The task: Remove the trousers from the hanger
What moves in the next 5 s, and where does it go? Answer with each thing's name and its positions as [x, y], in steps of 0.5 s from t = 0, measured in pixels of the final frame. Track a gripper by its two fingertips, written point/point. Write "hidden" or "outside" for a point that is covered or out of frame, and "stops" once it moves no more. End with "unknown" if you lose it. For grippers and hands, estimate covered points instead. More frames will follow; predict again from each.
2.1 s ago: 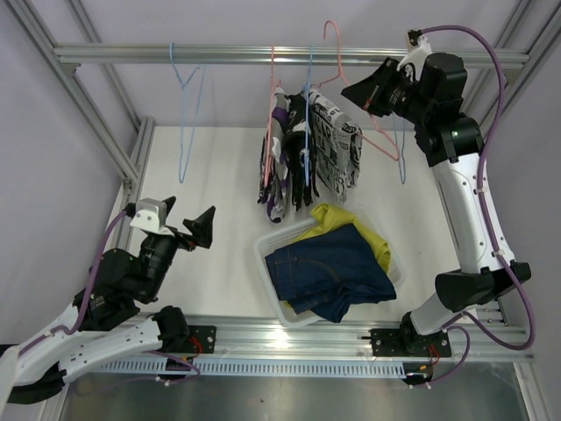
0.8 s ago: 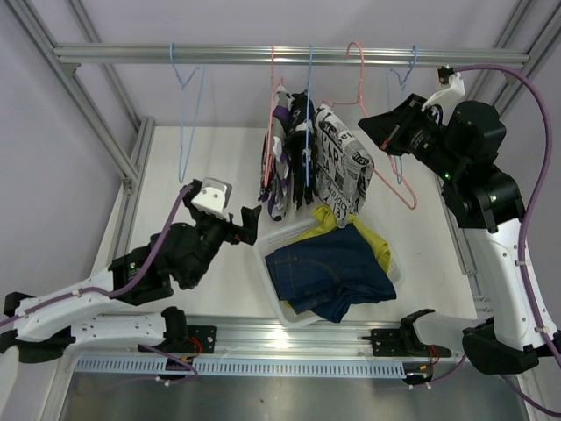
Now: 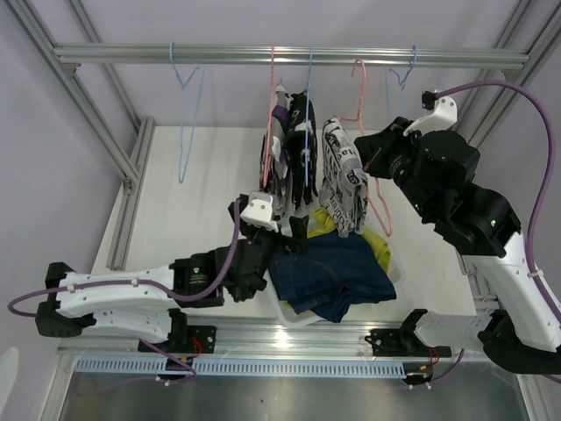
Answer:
newspaper-print trousers: [345, 175] [348, 179] [356, 181] [359, 184] [359, 185] [358, 187] [356, 187] [355, 188] [364, 191] stops
pink wire hanger: [366, 158] [373, 162] [386, 169] [387, 178] [390, 182] [392, 186] [393, 189] [394, 193] [394, 195] [394, 197] [395, 200]
robot's left gripper: [268, 207]/[306, 216] [313, 208]/[351, 218] [330, 203]/[368, 212] [338, 200]/[374, 208] [333, 200]/[369, 207] [323, 199]/[358, 206] [318, 196]/[353, 204] [306, 192]/[342, 199] [326, 196]/[362, 204] [355, 200]/[383, 208] [364, 205]/[383, 210]
robot's right gripper: [360, 139]/[360, 139] [369, 142]/[369, 142] [382, 148]/[382, 148] [381, 158]/[381, 158] [392, 165]/[392, 165] [390, 170]/[390, 170] [391, 174]/[391, 174] [392, 180]/[392, 180] [388, 180]/[388, 180] stops

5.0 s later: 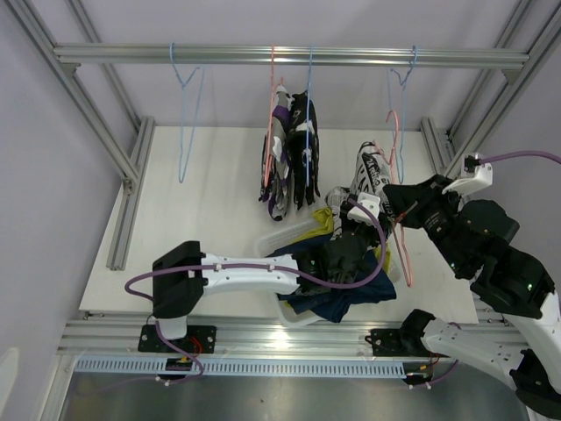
newspaper-print trousers: [364, 193] [365, 193] [364, 193] [360, 192] [349, 192] [338, 194] [285, 200] [263, 225] [285, 240] [311, 248] [324, 254]
pink wire hanger: [395, 200] [397, 203] [394, 207] [391, 213] [388, 216] [386, 222] [385, 224] [387, 226] [398, 227] [408, 226] [415, 225]
blue wire hanger: [308, 121] [308, 121] [308, 121] [308, 121] [308, 121] [308, 121] [300, 117] [296, 116] [301, 119] [306, 121] [306, 121]
robot's left gripper: [364, 204]/[382, 210] [368, 202]/[385, 207] [376, 201]/[376, 201] [365, 198]/[365, 198] [347, 184]/[347, 184] [330, 177]/[330, 177] [265, 175]/[265, 175] [245, 208]/[245, 208] [281, 222]/[281, 222] [339, 242]/[339, 242] [354, 244]/[386, 262]
robot's right gripper: [387, 185]/[387, 185] [388, 188]/[388, 188] [385, 195]/[385, 195] [393, 203]/[393, 203] [389, 216]/[389, 216] [387, 222]/[387, 222] [388, 224]/[388, 224] [392, 224]/[392, 224] [399, 227]/[399, 227] [416, 225]/[416, 225] [421, 225]/[421, 225]

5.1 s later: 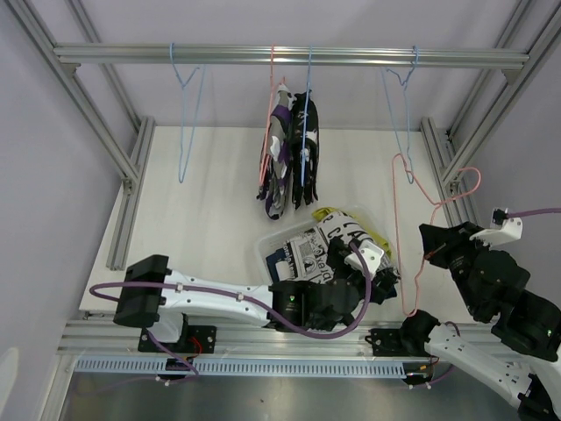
newspaper-print trousers: [328, 256] [345, 274] stops
pink wire hanger: [417, 225] [429, 223] [439, 230] [450, 233] [449, 227] [427, 212] [395, 193] [369, 165] [367, 130] [372, 111] [375, 116]
blue wire hanger: [401, 114] [403, 114] [407, 113] [408, 111] [403, 111] [395, 111] [387, 113] [382, 114] [386, 115] [389, 115] [391, 115]
robot's left gripper: [357, 246]/[391, 268] [331, 226]/[368, 246] [325, 250]/[355, 262] [332, 255]/[364, 271] [257, 198]/[296, 213] [209, 190]/[249, 203] [200, 193]/[239, 206] [199, 196]/[237, 208] stops
robot's right gripper: [423, 224]/[423, 224] [436, 222]/[436, 222] [446, 232]/[446, 232] [456, 233]/[456, 233] [461, 222]/[461, 222] [415, 217]/[415, 217] [377, 207]/[377, 207] [364, 157]/[364, 157] [365, 120]/[365, 120] [373, 102]/[373, 102] [372, 111]/[372, 111]

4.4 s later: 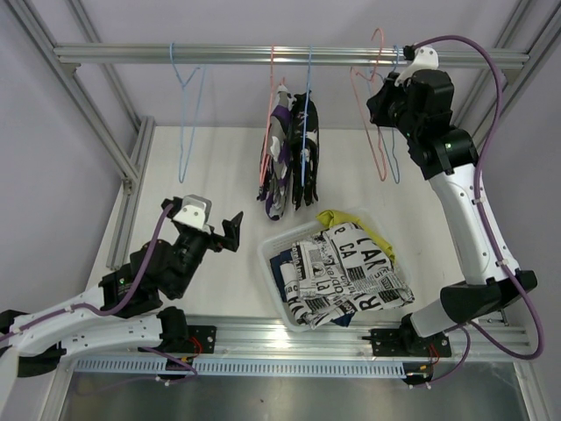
black trousers with white blotches: [304, 149] [304, 149] [304, 149] [304, 149] [304, 149] [304, 149] [305, 147] [305, 144] [301, 141] [305, 145] [315, 153]
blue wire hanger: [306, 121] [306, 121] [306, 121] [306, 121] [306, 121] [306, 121] [308, 121] [310, 121] [309, 121] [311, 120] [319, 114]
robot's right gripper: [371, 101]/[371, 101] [373, 112]/[373, 112] [360, 122]/[379, 125] [374, 133]/[396, 136] [383, 147]/[404, 149] [318, 134]/[337, 133] [299, 117]/[316, 117] [297, 117]/[298, 117] [297, 117]/[297, 117] [299, 115]/[299, 115] [307, 102]/[307, 102]

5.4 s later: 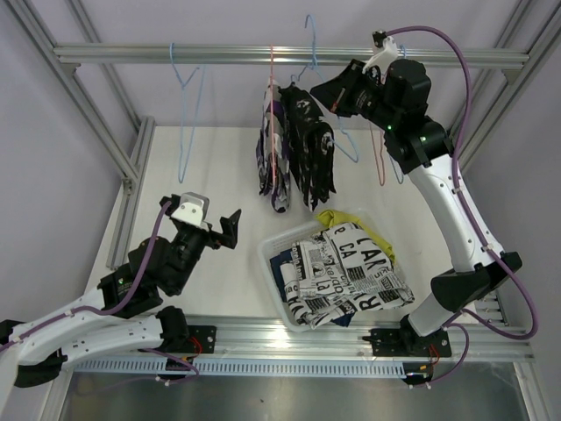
black trousers with white blotches: [310, 145] [320, 158] [319, 169] [318, 180] [325, 182] [326, 182] [327, 183] [328, 184] [328, 182] [327, 182] [312, 180]
blue wire hanger: [323, 102] [330, 120] [334, 139] [338, 157] [351, 163] [354, 166] [356, 169] [357, 173] [356, 177] [356, 180] [350, 180]
robot's left gripper: [203, 196]/[240, 209] [204, 197]/[241, 210] [215, 200]/[251, 216] [265, 208]/[301, 228] [292, 215]/[329, 233] [304, 219]/[340, 235] [302, 212]/[337, 225] [308, 203]/[343, 214] [311, 193]/[338, 202] [331, 195]/[331, 195] [312, 190]/[312, 190]
robot's right gripper: [312, 90]/[312, 90] [324, 103]/[324, 103] [339, 134]/[339, 134] [333, 143]/[333, 143] [345, 147]/[345, 147] [347, 152]/[347, 152] [350, 155]/[350, 155] [350, 160]/[350, 160] [350, 168]/[350, 168] [351, 172]/[351, 172] [357, 175]/[357, 175]

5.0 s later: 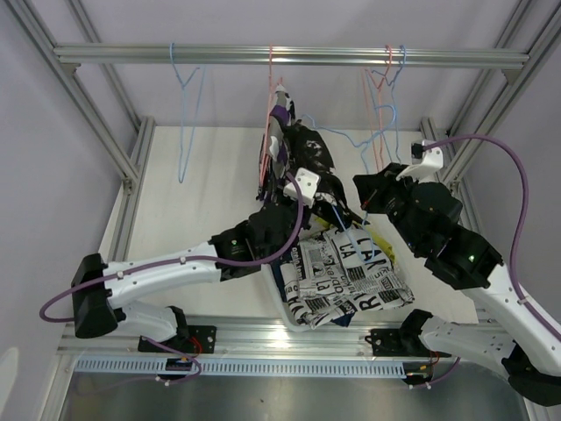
black trousers with white blotches: [310, 180] [300, 183] [297, 200] [300, 222] [305, 220] [309, 215] stops
blue wire hanger: [350, 180] [342, 184] [346, 195] [356, 206] [357, 202] [359, 196] [360, 195] [360, 196] [360, 196] [358, 198] [356, 201]
robot's left gripper: [311, 190]/[311, 190] [303, 192]/[303, 192] [297, 192]/[298, 192] [284, 179]/[298, 188] [298, 209]/[315, 222] [311, 234]/[332, 253] [309, 233]/[326, 246] [299, 217]/[315, 226] [305, 218]/[322, 227] [310, 218]/[326, 227] [320, 214]/[337, 224]
robot's right gripper: [357, 176]/[357, 176] [355, 182]/[355, 182] [357, 187]/[357, 187] [358, 195]/[358, 195] [358, 192]/[358, 192] [358, 179]/[358, 179] [357, 181]/[357, 181] [358, 182]/[358, 182] [355, 184]/[355, 184] [351, 187]/[351, 187] [350, 190]/[350, 190]

